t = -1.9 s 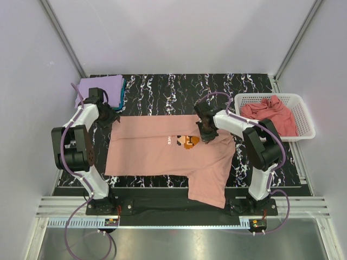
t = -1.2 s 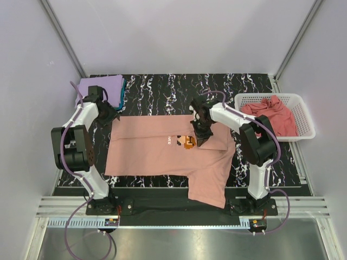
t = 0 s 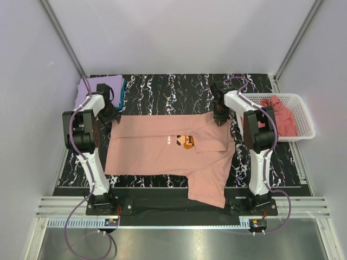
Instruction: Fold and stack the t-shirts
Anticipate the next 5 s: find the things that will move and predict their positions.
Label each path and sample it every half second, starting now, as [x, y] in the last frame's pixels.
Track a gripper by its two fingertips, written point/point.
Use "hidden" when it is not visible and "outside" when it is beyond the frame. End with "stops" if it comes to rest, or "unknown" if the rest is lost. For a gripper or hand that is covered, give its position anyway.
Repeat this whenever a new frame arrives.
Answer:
robot's left gripper: [110, 127]/[118, 123] [109, 128]/[116, 124] [103, 126]/[111, 121] [114, 122]/[122, 117] [116, 123]/[123, 118] [116, 123]/[123, 118] [116, 124]/[123, 118] [116, 124]/[123, 118] [116, 123]/[123, 118] [114, 121]/[122, 114] [162, 130]/[169, 127]
robot's right gripper: [219, 125]/[220, 125] [223, 132]/[224, 132] [217, 118]/[221, 118] [222, 121]/[226, 121] [222, 125]/[226, 125] [224, 126]/[224, 126] [226, 128]/[226, 128] [228, 129]/[228, 129] [229, 133]/[229, 133] [207, 129]/[209, 128] [215, 138]/[218, 138]

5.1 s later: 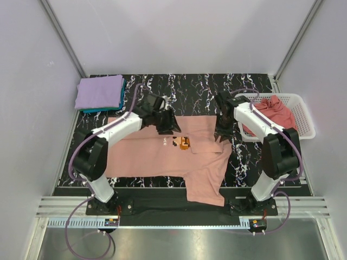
pink t-shirt: [172, 151] [172, 151] [172, 151] [172, 151] [172, 151] [172, 151] [172, 151] [172, 148] [173, 146] [174, 137] [174, 136]
robot's left gripper: [173, 133]/[180, 130] [189, 148]/[196, 146] [190, 150]/[197, 148] [192, 148]/[197, 147] [196, 147]/[196, 147] [193, 152]/[193, 152] [188, 153]/[195, 151] [153, 122]/[160, 118] [145, 126]/[152, 123] [146, 117]/[153, 114] [150, 117]/[160, 113]
robot's right gripper: [216, 140]/[220, 141] [223, 148]/[227, 150] [221, 146]/[225, 148] [221, 145]/[224, 147] [222, 146]/[224, 147] [222, 146]/[225, 147] [224, 146]/[226, 147] [213, 125]/[214, 125] [212, 118]/[212, 118] [211, 107]/[213, 108] [220, 119]/[229, 123]

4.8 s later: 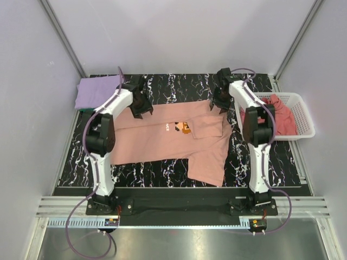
robot's left gripper: [143, 118]/[151, 114] [175, 151]/[185, 150] [182, 171]/[192, 170] [193, 177]/[195, 176] [196, 178]/[197, 177] [198, 176]/[198, 176] [189, 168]/[193, 167] [128, 149]/[135, 140] [112, 166]/[117, 157] [109, 169]/[112, 162] [108, 160]/[108, 160]
robot's right gripper: [212, 110]/[220, 113] [225, 144]/[234, 149] [224, 171]/[232, 176] [223, 180]/[230, 184] [221, 182]/[226, 185] [221, 181]/[226, 185] [221, 182]/[221, 183] [218, 166]/[218, 166] [218, 159]/[218, 159] [219, 159]/[219, 159] [219, 151]/[219, 151]

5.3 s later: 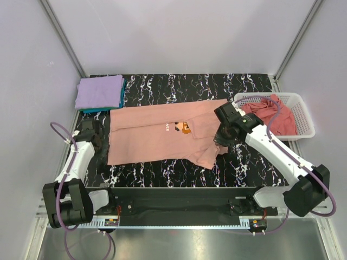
pink t-shirt: [171, 133] [171, 133] [171, 133] [170, 133] [170, 127] [170, 124] stops
robot's left gripper: [105, 155]/[106, 152] [109, 160]/[112, 154] [108, 164]/[110, 158] [110, 163]/[110, 162] [107, 148]/[107, 148] [107, 141]/[107, 141] [108, 133]/[108, 133] [109, 134]/[109, 134] [109, 131]/[109, 131] stops
robot's right gripper: [217, 144]/[217, 144] [214, 142]/[214, 142] [213, 143]/[213, 143] [214, 142]/[214, 142] [226, 124]/[226, 124] [229, 117]/[229, 117] [226, 109]/[226, 109] [224, 109]/[224, 109] [226, 107]/[226, 107] stops

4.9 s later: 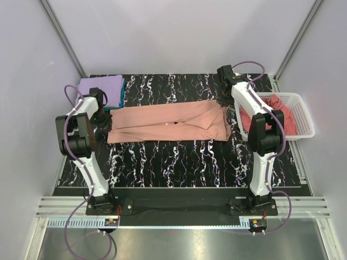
robot's left gripper: [110, 130]/[110, 130] [107, 131]/[110, 126] [104, 132]/[109, 125] [112, 143]/[116, 137] [109, 145]/[114, 139] [107, 143]/[113, 137] [107, 143]/[112, 136] [107, 143]/[112, 136] [106, 143]/[111, 136] [105, 142]/[110, 136] [103, 146]/[109, 139]
robot's right gripper: [223, 106]/[223, 106] [222, 102]/[222, 102] [215, 102]/[221, 103] [207, 121]/[213, 123] [202, 120]/[208, 123] [203, 121]/[209, 124] [206, 124]/[207, 124] [204, 112]/[204, 112] [198, 108]/[198, 108] [194, 104]/[194, 104] [190, 98]/[197, 100]

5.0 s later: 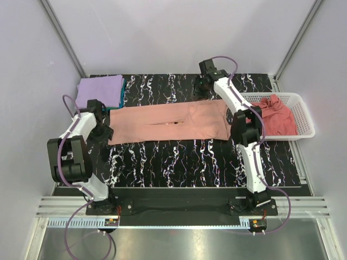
pink t-shirt: [170, 122] [170, 122] [170, 122] [170, 122] [170, 122] [169, 122] [165, 124] [156, 127] stops
robot's left gripper: [103, 147]/[110, 140] [107, 153]/[114, 146] [108, 148]/[109, 146] [101, 148]/[101, 148] [105, 147]/[109, 140] [108, 143]/[110, 140] [103, 145]/[103, 145] [93, 149]/[93, 149] [92, 147]/[92, 147] stops
robot's right gripper: [192, 98]/[198, 100] [211, 124]/[217, 125] [216, 134]/[224, 135] [217, 142]/[226, 145] [214, 141]/[223, 144] [215, 141]/[224, 144] [216, 139]/[225, 143] [211, 140]/[217, 143] [206, 142]/[212, 143] [206, 145]/[212, 146] [212, 146]/[212, 146]

